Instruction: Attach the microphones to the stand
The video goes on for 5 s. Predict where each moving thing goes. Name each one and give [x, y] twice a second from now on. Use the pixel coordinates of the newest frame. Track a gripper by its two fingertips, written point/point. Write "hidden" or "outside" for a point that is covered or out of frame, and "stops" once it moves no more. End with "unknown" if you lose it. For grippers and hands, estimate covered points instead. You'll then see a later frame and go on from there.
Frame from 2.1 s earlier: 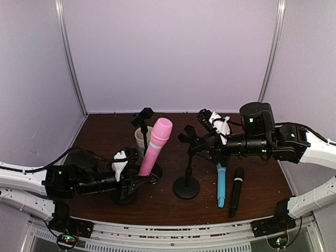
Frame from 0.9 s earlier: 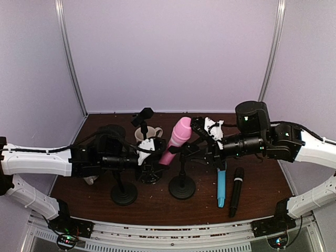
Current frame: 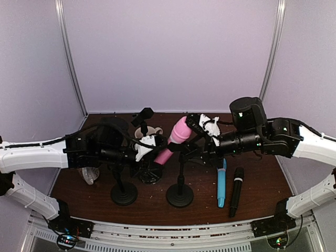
pink microphone: [174, 140] [177, 139] [174, 140] [170, 142] [179, 140] [189, 110] [187, 98] [186, 98] [182, 98] [176, 99] [176, 99]
black microphone stand with plain base: [181, 178] [180, 178] [179, 178] [178, 180] [182, 177] [192, 142] [186, 126] [185, 125] [182, 126] stops
robot's left gripper: [162, 159]/[163, 167] [162, 152]/[165, 165] [166, 116]/[172, 142] [173, 138]/[173, 157] [180, 139]/[180, 150] [192, 103]/[195, 113] [185, 89]/[191, 96] [186, 92]/[192, 99] [182, 87]/[193, 98] [153, 68]/[173, 83] [122, 94]/[140, 110]
robot's right gripper: [184, 158]/[188, 145] [191, 157]/[199, 136] [200, 160]/[208, 141] [203, 167]/[210, 149] [205, 170]/[212, 152] [215, 166]/[224, 148] [213, 169]/[222, 152] [212, 170]/[221, 154] [210, 170]/[220, 154] [208, 170]/[217, 154] [177, 164]/[187, 153]

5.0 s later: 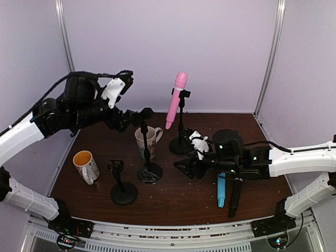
black microphone stand with taped base: [147, 150] [147, 150] [146, 149] [146, 148] [153, 144] [174, 125] [189, 127] [189, 130] [186, 131] [180, 130] [173, 125]
robot's left gripper: [120, 98]/[137, 115] [99, 112]/[119, 128] [95, 111]/[115, 125] [96, 111]/[116, 126] [102, 115]/[120, 130] [139, 138]/[147, 150] [170, 147]/[179, 158] [182, 150]/[186, 155] [181, 155]/[183, 158] [178, 154]/[179, 156] [171, 148]/[173, 151]
robot's right gripper: [175, 164]/[185, 153] [141, 154]/[153, 144] [139, 157]/[150, 149] [144, 151]/[149, 148] [152, 152]/[156, 150] [174, 126]/[179, 123] [187, 135]/[191, 132] [186, 135]/[190, 133] [181, 141]/[184, 137] [179, 148]/[186, 136] [174, 138]/[185, 133]

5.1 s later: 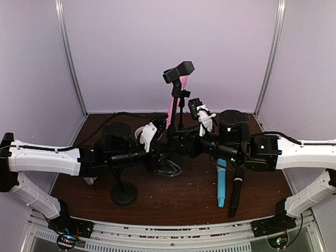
black microphone stand with taped base: [171, 124] [172, 125] [173, 127] [175, 129] [176, 129] [171, 127] [168, 127] [168, 128] [170, 128] [169, 128] [174, 128]
robot's left gripper: [171, 148]/[173, 150] [170, 150]/[172, 152] [170, 151]/[172, 153] [171, 148]/[177, 155] [176, 150]/[178, 153] [174, 151]/[175, 155] [170, 149]/[172, 152] [168, 149]/[170, 151] [170, 151]/[172, 153] [170, 150]/[173, 154] [179, 148]/[181, 150]
robot's right gripper: [171, 135]/[182, 131] [169, 134]/[177, 131] [170, 133]/[172, 132] [171, 137]/[174, 135] [172, 136]/[176, 134] [177, 148]/[179, 137] [178, 141]/[186, 133] [168, 133]/[178, 129] [163, 132]/[170, 129] [162, 133]/[166, 131] [167, 133]/[171, 131]

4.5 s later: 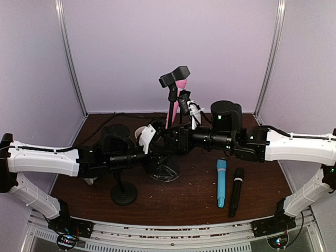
black microphone stand with taped base: [169, 128] [174, 128] [172, 131] [170, 134] [170, 134] [170, 132] [176, 131] [176, 132] [174, 136] stops
robot's left gripper: [170, 151]/[173, 154] [178, 148]/[181, 151] [180, 154]/[182, 157] [175, 155]/[176, 158] [175, 155]/[177, 158] [178, 156]/[179, 159] [176, 147]/[181, 157] [180, 153]/[181, 156] [176, 158]/[178, 161] stops
robot's right gripper: [162, 133]/[167, 131] [167, 133]/[170, 132] [167, 138]/[169, 134] [184, 134]/[189, 128] [171, 144]/[175, 135] [166, 142]/[168, 139] [171, 139]/[172, 136] [173, 138]/[174, 135] [180, 141]/[187, 134] [188, 106]/[195, 100] [183, 103]/[186, 102]

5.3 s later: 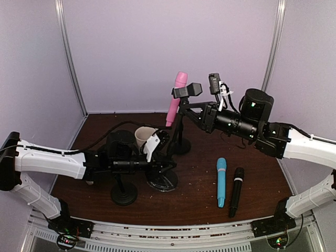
black microphone stand with taped base: [173, 140] [171, 144] [170, 147] [169, 143] [169, 131] [170, 130] [172, 129] [172, 128] [173, 127] [172, 128] [173, 136]
robot's left gripper: [174, 161]/[175, 164] [171, 165]/[173, 167] [170, 167]/[172, 170] [174, 169]/[175, 172] [174, 152]/[176, 155] [176, 151]/[178, 153] [177, 153]/[179, 156] [174, 147]/[180, 156] [177, 150]/[178, 152] [172, 151]/[174, 154] [173, 158]/[174, 161]
robot's right gripper: [182, 109]/[184, 108] [179, 114]/[181, 113] [178, 118]/[181, 117] [176, 122]/[178, 119] [177, 153]/[181, 145] [172, 146]/[178, 138] [169, 138]/[171, 134] [169, 137]/[171, 134] [171, 134]/[173, 131] [178, 130]/[184, 125] [206, 83]/[218, 77]

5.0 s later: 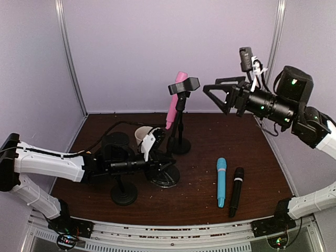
black microphone stand with taped base: [173, 136] [174, 142] [173, 148] [172, 153] [172, 156] [174, 154] [179, 153] [181, 155] stops
robot's left gripper: [173, 158]/[174, 160] [173, 165]/[174, 168] [170, 167]/[172, 169] [171, 171]/[173, 174] [173, 164]/[175, 167] [177, 157]/[179, 160] [184, 162]/[186, 165] [184, 165]/[186, 167] [181, 160]/[183, 162] [184, 166]/[186, 169] [185, 165]/[186, 168]
robot's right gripper: [204, 88]/[215, 82] [185, 92]/[196, 87] [184, 97]/[187, 96] [179, 106]/[182, 105] [176, 132]/[179, 130] [196, 130]/[207, 121] [190, 155]/[200, 142] [177, 153]/[180, 142] [192, 161]/[192, 151] [184, 157]/[189, 146] [181, 160]/[183, 149]

